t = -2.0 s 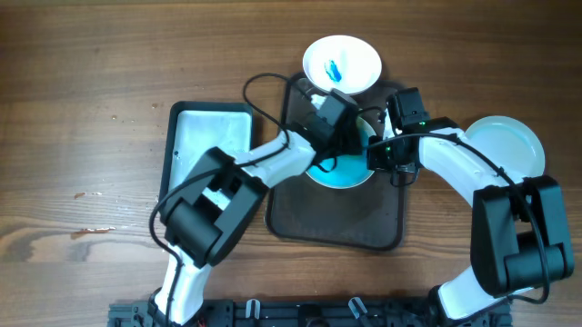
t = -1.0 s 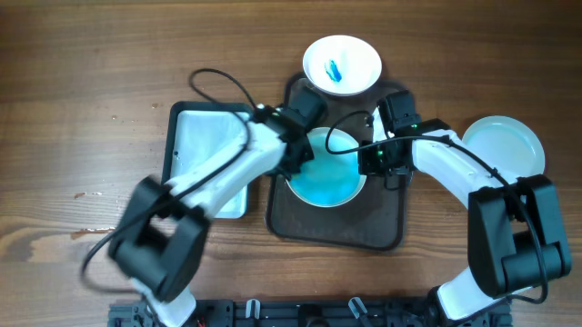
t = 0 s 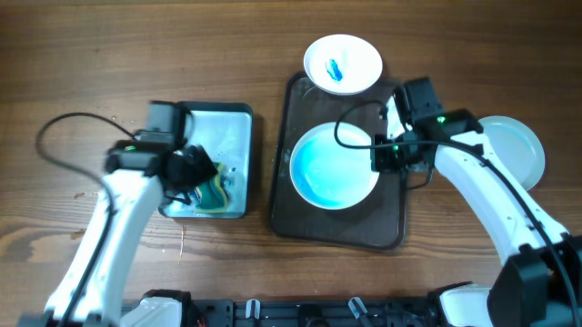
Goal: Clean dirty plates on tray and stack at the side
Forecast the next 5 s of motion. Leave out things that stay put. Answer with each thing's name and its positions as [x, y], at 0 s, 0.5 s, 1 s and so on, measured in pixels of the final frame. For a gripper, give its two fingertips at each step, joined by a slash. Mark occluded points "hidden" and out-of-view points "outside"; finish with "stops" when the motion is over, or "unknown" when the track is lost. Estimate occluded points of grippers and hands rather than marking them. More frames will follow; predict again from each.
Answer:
white plate: [334, 165] [249, 115] [231, 109] [223, 101] [222, 104] [221, 108] [222, 111] [227, 111] [232, 111] [395, 65] [458, 96]
robot's left gripper: [177, 189]/[208, 170] [130, 183]/[171, 151] [126, 187]/[168, 155] stops
robot's right gripper: [376, 162]/[377, 162] [291, 101]/[291, 101] [252, 96]/[252, 96] [248, 88]/[248, 88] [238, 92]/[239, 92] [238, 93]/[238, 93] [236, 93]/[236, 92] [238, 89]/[239, 89] [256, 98]/[257, 97] [420, 60]/[420, 60] [531, 180]/[532, 180]

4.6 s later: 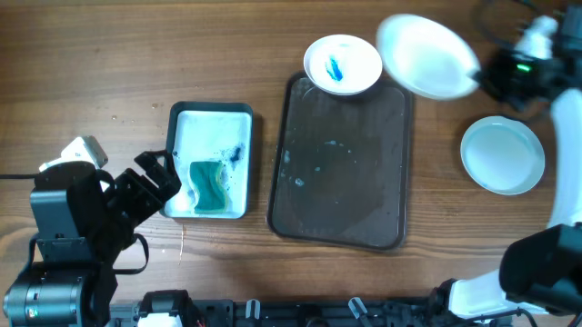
white plate: [427, 56] [465, 105] [503, 154] stops
white plate: [342, 64] [342, 64] [342, 64] [342, 64] [319, 72] [334, 85] [349, 99] [353, 118] [343, 144] [339, 154] [339, 154]
robot's left gripper: [125, 187]/[167, 155] [125, 187]/[167, 155] [125, 187]/[167, 155] [125, 187]/[167, 155] [125, 187]/[167, 155] [125, 187]/[167, 155] [125, 187]/[167, 155] [125, 187]/[167, 155] [125, 187]/[167, 155] [126, 178]/[167, 146] [196, 195]/[220, 184]
robot's right gripper: [479, 81]/[479, 81] [530, 188]/[532, 192] [461, 86]/[477, 96] [365, 77]/[388, 78] [369, 104]/[369, 104] [351, 73]/[377, 74] [358, 90]/[358, 90] [395, 161]/[395, 161] [368, 171]/[378, 176] [384, 150]/[399, 150] [383, 149]/[399, 149]

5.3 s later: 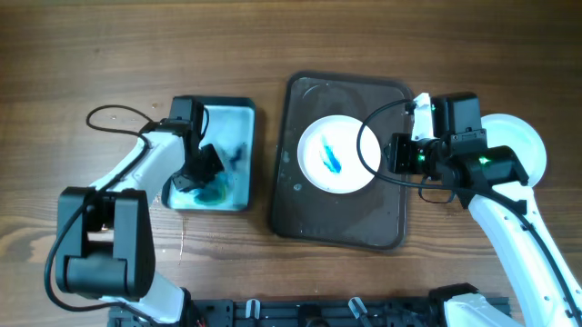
green and yellow sponge: [209, 185] [210, 182] [212, 180] [218, 187] [211, 193] [209, 197] [232, 146] [311, 128] [333, 156] [342, 158] [336, 161]
rectangular water basin: [210, 153] [210, 156] [211, 159] [212, 160] [206, 173] stops
robot's left gripper: [208, 180]/[209, 180] [194, 167]/[206, 162] [195, 179]/[215, 170] [219, 187]/[220, 187] [194, 189]/[208, 183] [201, 187]/[201, 187] [219, 135]/[220, 135] [325, 123]/[325, 123] [312, 146]/[312, 146] [358, 150]/[358, 150] [321, 159]/[321, 159]
robot's right gripper: [383, 150]/[399, 150] [383, 151]/[399, 151] [383, 151]/[399, 152] [383, 151]/[399, 151] [383, 149]/[398, 149] [384, 133]/[400, 136] [376, 150]/[385, 151] [377, 150]/[378, 150] stops

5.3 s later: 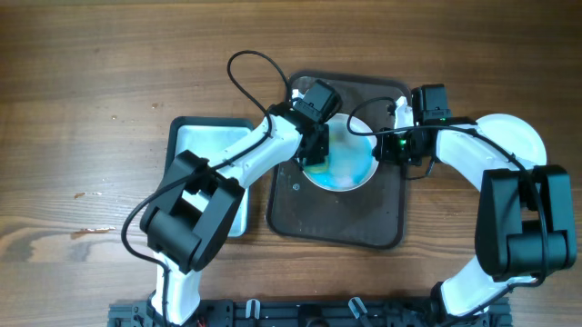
white plate: [338, 153] [341, 153] [340, 153] [340, 152] [339, 152] [337, 153] [336, 152] [339, 147] [338, 148] [246, 137] [216, 125]
green and yellow sponge: [316, 155] [358, 159] [356, 157] [355, 155] [353, 153] [328, 153] [286, 157] [202, 177] [204, 187] stops
robot's left gripper: [310, 145]/[310, 145] [361, 161]/[361, 161] [302, 145]/[302, 145] [343, 132]/[343, 132] [355, 150]/[355, 150] [313, 162]/[314, 162] [294, 133]/[294, 133] [192, 174]/[197, 171] [139, 181]/[177, 149] [123, 186]/[160, 150] [124, 186]/[161, 150]
robot's right gripper: [375, 153]/[375, 153] [376, 153]/[377, 154] [374, 154]/[375, 154] [375, 154]/[375, 154] [375, 154]/[376, 154] [373, 156]/[373, 156] [373, 155]/[373, 155] [374, 150]/[374, 150] [380, 147]/[380, 147] [272, 121]/[273, 121] [254, 111]/[255, 111]

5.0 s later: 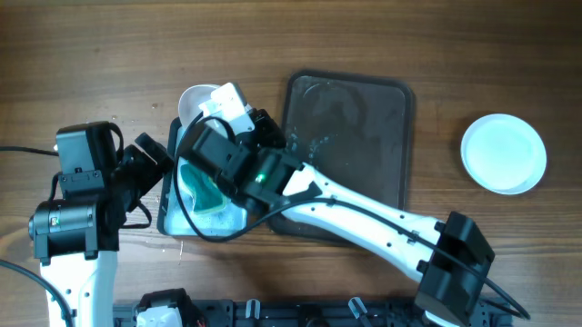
white plate: [216, 125] [216, 116] [216, 111] [216, 111] [216, 111] [229, 103] [259, 84] [290, 64] [421, 106] [501, 146] [502, 151]
robot's right gripper: [254, 111]/[255, 111] [242, 104]/[243, 103] [240, 97]/[240, 97] [239, 96]/[239, 96] [238, 95]/[238, 95] [238, 95]/[238, 94] [238, 95]/[238, 94] [280, 93]/[280, 92] [527, 107]/[527, 107] [524, 154]/[535, 176] [387, 137]/[406, 131]

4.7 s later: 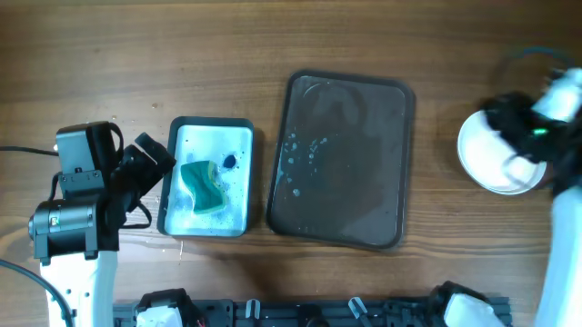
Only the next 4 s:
robot's left gripper: [124, 186]/[161, 150] [124, 186]/[161, 150] [124, 186]/[161, 150] [124, 186]/[161, 150] [124, 186]/[161, 150] [124, 186]/[161, 150] [124, 186]/[161, 150] [112, 172]/[151, 139] [155, 168]/[200, 169]
robot's right gripper: [474, 102]/[491, 115] [428, 113]/[428, 113] [467, 138]/[467, 138] [368, 147]/[399, 128] [387, 174]/[436, 133] [369, 197]/[411, 168] stops

